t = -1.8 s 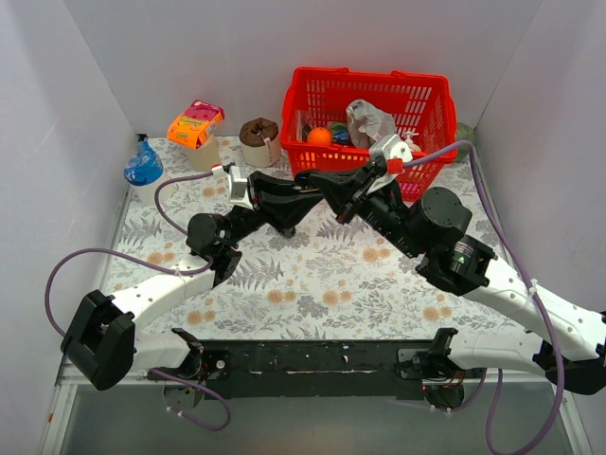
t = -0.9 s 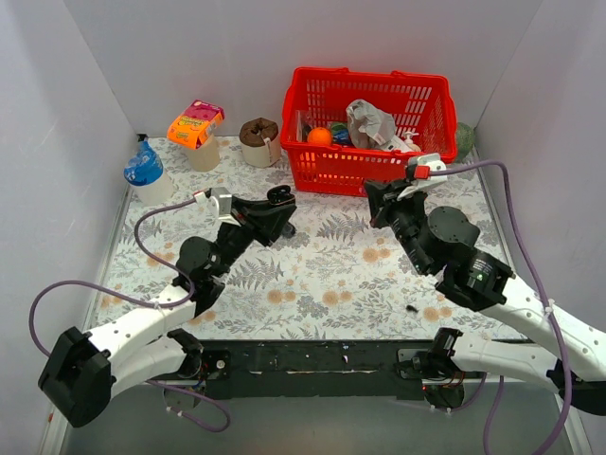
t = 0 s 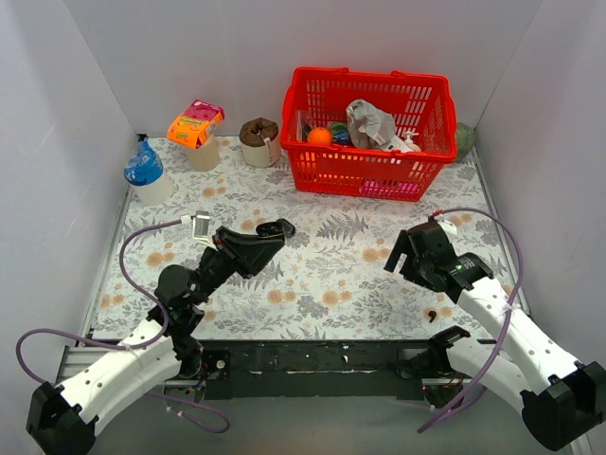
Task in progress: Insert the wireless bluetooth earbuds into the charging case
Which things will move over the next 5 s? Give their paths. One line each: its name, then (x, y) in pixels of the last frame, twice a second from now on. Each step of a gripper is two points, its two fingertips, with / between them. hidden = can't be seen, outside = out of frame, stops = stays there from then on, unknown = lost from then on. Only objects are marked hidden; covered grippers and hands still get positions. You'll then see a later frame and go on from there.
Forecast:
black earbud: (432, 316) (432, 316) (432, 318) hidden hidden hidden hidden (425, 302) (425, 302) (422, 305) (418, 309)
robot's left gripper: (280, 236)/(282, 240) (273, 238)/(276, 242) (275, 241)/(277, 244) (276, 241)/(278, 245) (277, 243)/(278, 247) (276, 244)/(278, 247) (278, 245)/(280, 248) stops
robot's right gripper: (388, 265)/(418, 278) (412, 293)/(438, 313) (421, 307)/(439, 321) (424, 308)/(441, 322) (421, 306)/(433, 315) (412, 298)/(425, 309) (416, 287)/(427, 303) (425, 287)/(435, 302) (427, 294)/(435, 306) (427, 300)/(433, 308) (427, 302)/(427, 302)

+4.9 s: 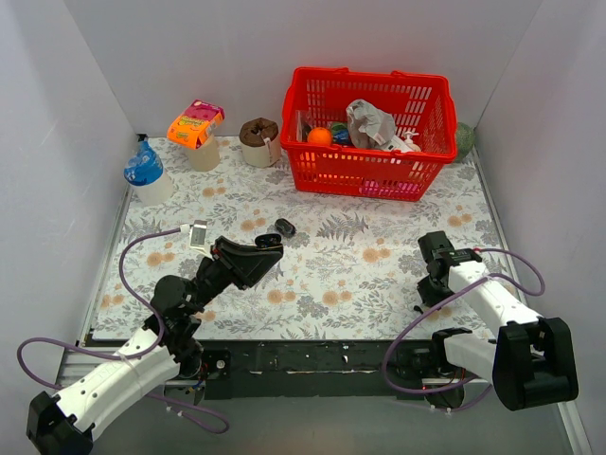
black charging case: (269, 242) (270, 242) (271, 243) (273, 245) (274, 246) (271, 244) (265, 241) (259, 238) (266, 230) (283, 219) (295, 215)
robot's left gripper: (279, 249)/(281, 252) (280, 249)/(282, 252) (281, 250)/(283, 252) (283, 252)/(285, 255) (284, 254)/(286, 257) (284, 254)/(286, 257) (275, 253)/(277, 256) (262, 247)/(266, 251) (282, 221)/(287, 226) (296, 213)/(300, 221) (310, 221)/(314, 229)
robot's right gripper: (427, 302)/(428, 304) (427, 280)/(430, 282) (407, 291)/(428, 303) (405, 302)/(421, 308) (409, 306)/(419, 309) (411, 307)/(414, 309) (349, 267)/(352, 269) (307, 230)/(309, 230) (306, 214)/(308, 214) (301, 212)/(302, 212) (298, 220)/(299, 220)

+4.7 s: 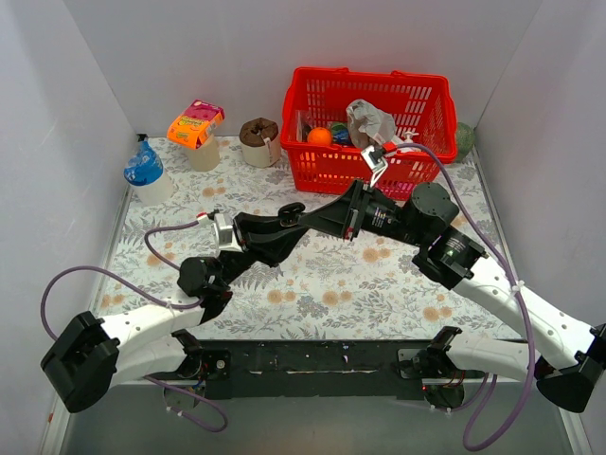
black charging case: (292, 214) (298, 215) (304, 216) (303, 215) (303, 214) (305, 215) stops
robot's left gripper: (303, 217)/(307, 225) (313, 221)/(317, 230) (314, 219)/(318, 227) (314, 218)/(318, 227) (313, 217)/(318, 226) (314, 217)/(319, 226) (316, 216)/(321, 224) stops

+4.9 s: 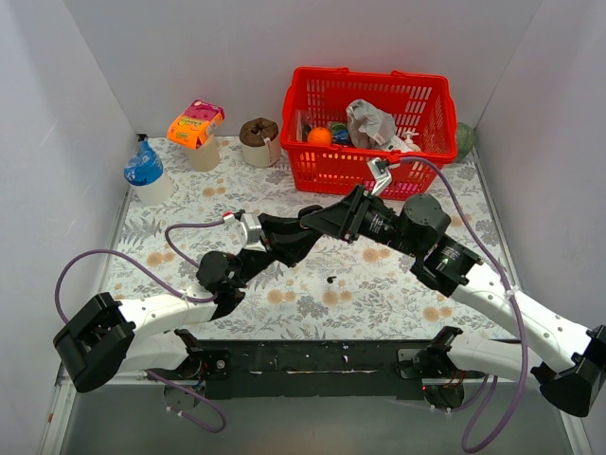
black charging case: (311, 216) (296, 206) (279, 217) (267, 237) (265, 243) (266, 245) (267, 246) (266, 246) (267, 245) (277, 235) (297, 222)
black earbud: (330, 279) (350, 289) (350, 289) (350, 289) (350, 289) (350, 289) (350, 289) (350, 289) hidden hidden hidden
robot's left gripper: (320, 219)/(325, 227) (303, 207)/(310, 212) (287, 218)/(293, 224) (275, 238)/(280, 245) (274, 246)/(279, 252) (275, 247)/(280, 254) (275, 249)/(280, 256) (276, 250)/(280, 256) (275, 250)/(279, 256) (283, 239)/(288, 245) (307, 223)/(312, 231)
robot's right gripper: (303, 217)/(307, 218) (329, 190)/(339, 188) (349, 245)/(362, 242) (343, 277)/(363, 265) (343, 289)/(354, 280) (341, 289)/(350, 283) (344, 293)/(353, 287) (346, 292)/(351, 288) (347, 285)/(351, 282) (335, 218)/(340, 215) (314, 240)/(318, 235)

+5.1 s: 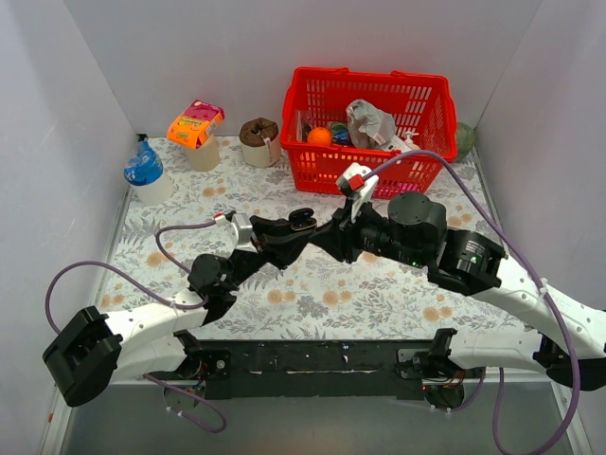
robot's left gripper: (310, 222)/(315, 229) (315, 216)/(320, 224) (317, 215)/(322, 223) (317, 215)/(321, 222) (317, 216)/(322, 224) (317, 216)/(322, 224) (318, 216)/(322, 224) (318, 216)/(322, 224) (317, 215)/(322, 223) (319, 215)/(323, 222) (317, 211)/(323, 217)
robot's right gripper: (310, 237)/(314, 232) (298, 220)/(303, 216) (293, 204)/(299, 199) (293, 212)/(299, 207) (293, 216)/(299, 211) (294, 215)/(300, 211) (293, 215)/(298, 210) (294, 217)/(299, 213) (292, 217)/(312, 203) (307, 214)/(336, 197) (290, 203)/(328, 187)

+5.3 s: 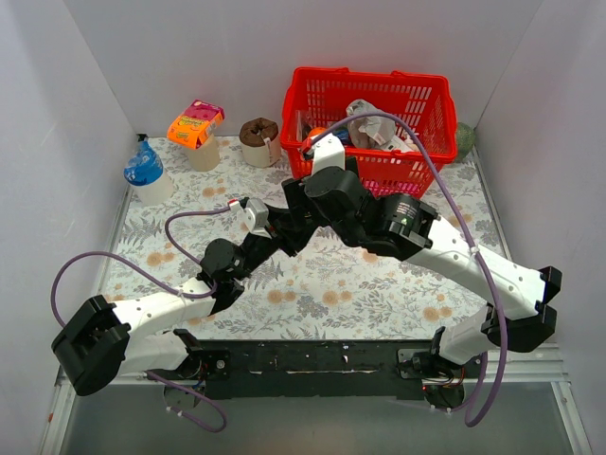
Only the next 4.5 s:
robot's right gripper: (295, 205)/(332, 190) (294, 206)/(330, 192) (299, 210)/(335, 196) (303, 211)/(339, 196) (294, 210)/(330, 193) (288, 207)/(323, 190) (295, 208)/(330, 192) (298, 210)/(333, 194) (303, 211)/(338, 195) (312, 210)/(348, 193)

